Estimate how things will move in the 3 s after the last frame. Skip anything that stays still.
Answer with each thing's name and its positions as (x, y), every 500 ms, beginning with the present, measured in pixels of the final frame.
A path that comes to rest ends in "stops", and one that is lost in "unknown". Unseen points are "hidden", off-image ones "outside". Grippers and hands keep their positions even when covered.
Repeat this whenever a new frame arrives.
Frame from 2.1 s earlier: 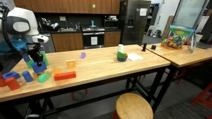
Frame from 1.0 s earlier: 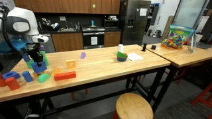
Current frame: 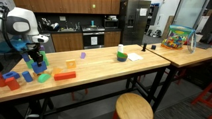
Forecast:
blue foam block: (39, 67) (39, 67) (38, 71) (34, 76) (32, 77) stops

